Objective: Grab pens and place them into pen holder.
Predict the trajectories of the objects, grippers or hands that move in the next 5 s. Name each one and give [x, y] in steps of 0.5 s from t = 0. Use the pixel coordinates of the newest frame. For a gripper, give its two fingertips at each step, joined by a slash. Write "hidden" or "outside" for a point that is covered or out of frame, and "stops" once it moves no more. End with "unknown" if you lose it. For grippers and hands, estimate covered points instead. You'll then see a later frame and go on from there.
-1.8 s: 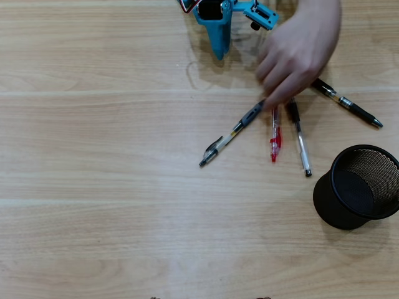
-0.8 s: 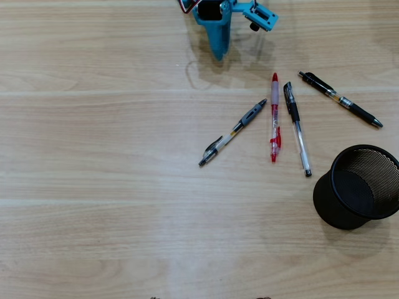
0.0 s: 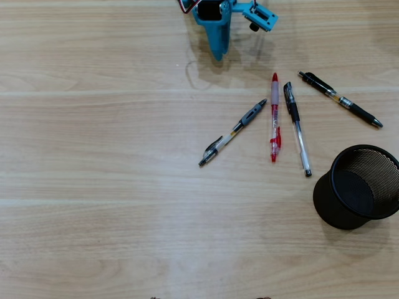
gray-grip retractable pen: [233, 133] [233, 133] [233, 133] [233, 133] [231, 137] [230, 141] [289, 163] [348, 186] [369, 197] stops
gripper: [222, 57]/[224, 53] [209, 66]/[228, 57] [220, 120]/[247, 119] [232, 124]/[257, 123] [227, 125]/[234, 125] [221, 141]/[225, 141] outside outside [362, 141]/[378, 131] [264, 116]/[280, 109] [269, 124]/[283, 117]

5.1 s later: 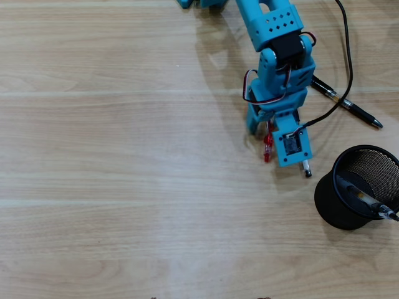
red pen: [270, 118] [286, 137] [322, 160] [357, 183] [378, 197] stops
clear pen with black cap: [298, 129] [298, 129] [298, 129] [298, 129] [298, 129] [298, 129] [303, 128] [284, 123] [381, 153] [388, 173] [376, 186]
gripper: [268, 124]/[280, 119] [284, 151]/[288, 150] outside outside [307, 121]/[316, 116] [297, 101]/[310, 94] [295, 118]/[302, 114] [259, 108]/[262, 107] [386, 164]/[390, 162] [390, 176]/[397, 172] outside

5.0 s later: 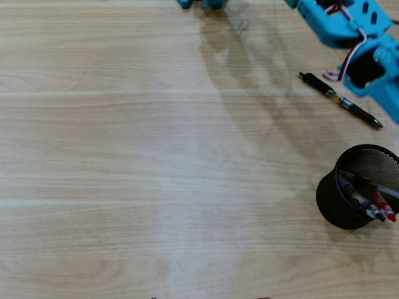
clear pen with black cap: [376, 186] [376, 186] [376, 186] [376, 186] [376, 186] [376, 186] [376, 184] [378, 177] stops
black retractable pen: [341, 100] [341, 100] [341, 101] [340, 101] hidden hidden [389, 183] [381, 186] stops
gripper: outside [340, 62]/[340, 54] [343, 80]/[344, 72] [344, 92]/[345, 84] [359, 106]/[360, 103] outside outside [372, 130]/[374, 127] [214, 53]/[215, 51] [224, 55]/[224, 55] unknown

